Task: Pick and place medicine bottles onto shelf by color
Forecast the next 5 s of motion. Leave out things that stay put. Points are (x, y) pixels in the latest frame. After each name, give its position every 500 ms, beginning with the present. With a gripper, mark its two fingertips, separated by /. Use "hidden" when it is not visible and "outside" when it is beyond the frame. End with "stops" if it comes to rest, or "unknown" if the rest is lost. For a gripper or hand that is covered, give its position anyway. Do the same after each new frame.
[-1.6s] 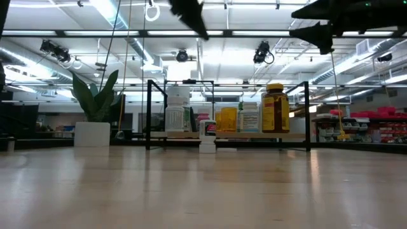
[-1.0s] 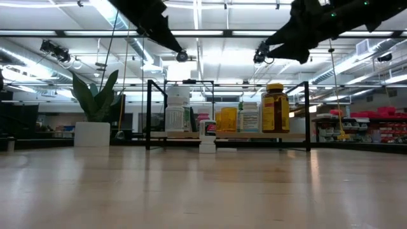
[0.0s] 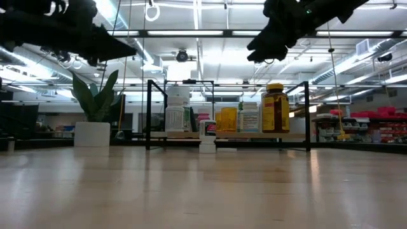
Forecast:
white bottle cap: (226, 149) (226, 149) (226, 149) (226, 149) (226, 149) (226, 149) (226, 149) (233, 152) (236, 153) stops
robot's left gripper: (137, 51)/(137, 51) (125, 43)/(125, 43) (119, 56)/(118, 55) (110, 53)/(109, 52) stops
robot's right gripper: (247, 48)/(247, 59) (247, 77)/(246, 81) (243, 111)/(242, 112) (227, 127)/(229, 127) (225, 144)/(230, 141) (221, 148)/(226, 144) (222, 153)/(228, 151) (234, 149)/(237, 151) (232, 138)/(232, 138) (231, 155)/(233, 152) (230, 158)/(231, 155)

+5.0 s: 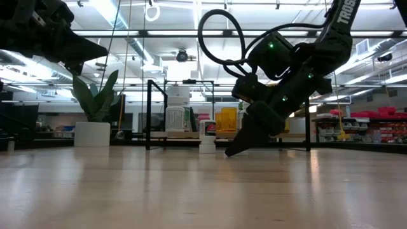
white bottle cap: (236, 153) (238, 153) (239, 153) (243, 157) (245, 160) (245, 160) (244, 159) (240, 158) (240, 157) (242, 157) (244, 156)
robot's right gripper: (230, 158)/(231, 155) (229, 148)/(231, 147) (231, 127)/(234, 139) (259, 109)/(258, 121) (258, 137)/(243, 144) (251, 159)/(237, 156) (247, 162)/(236, 158) (243, 148)/(237, 142) (252, 159)/(247, 151) (247, 148)/(243, 141) (255, 155)/(251, 148)

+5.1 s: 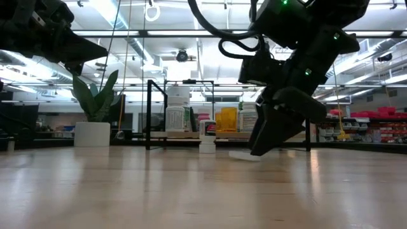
white bottle cap: (245, 156) (246, 157) (247, 158) (247, 158) (239, 152) (224, 146) (217, 149) (216, 154) (215, 158) stops
robot's right gripper: (255, 156)/(251, 149) (254, 154)/(250, 146) (259, 153)/(253, 144) (259, 153)/(253, 143) (250, 153)/(244, 143) (251, 160)/(245, 150) (227, 123)/(223, 120) (211, 144)/(211, 138) (212, 150)/(213, 143) (209, 139)/(208, 136) (200, 121)/(200, 123)

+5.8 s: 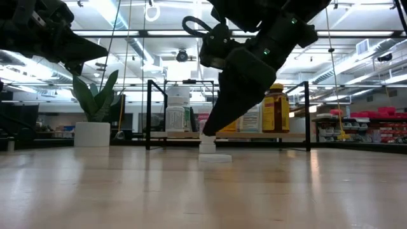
white bottle cap: (215, 158) (215, 158) (215, 158) (215, 158) (214, 157) (212, 157) (212, 156) (212, 156) (212, 156) (219, 140) (220, 92)
robot's right gripper: (208, 133)/(209, 134) (226, 127)/(222, 131) (216, 113)/(212, 120) (220, 142)/(208, 141) (219, 156)/(209, 152) (217, 155)/(209, 152) (218, 152)/(209, 150) (216, 161)/(208, 158) (218, 164)/(212, 161) (224, 141)/(216, 140) (222, 92)/(216, 95)

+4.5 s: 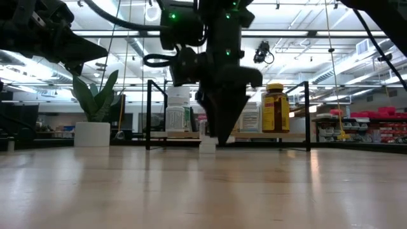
white bottle cap: (219, 140) (220, 92) (222, 92) (225, 91) (228, 95) (229, 98) (225, 95) (226, 95) (228, 102) stops
robot's right gripper: (224, 141)/(216, 140) (222, 92)/(216, 95) (225, 93)/(222, 95) (224, 93)/(223, 97) (227, 91)/(226, 95) (227, 99)/(227, 100) (221, 92)/(222, 95) (226, 93)/(227, 96) (224, 101)/(226, 103) (225, 104)/(227, 106) (225, 104)/(227, 107)

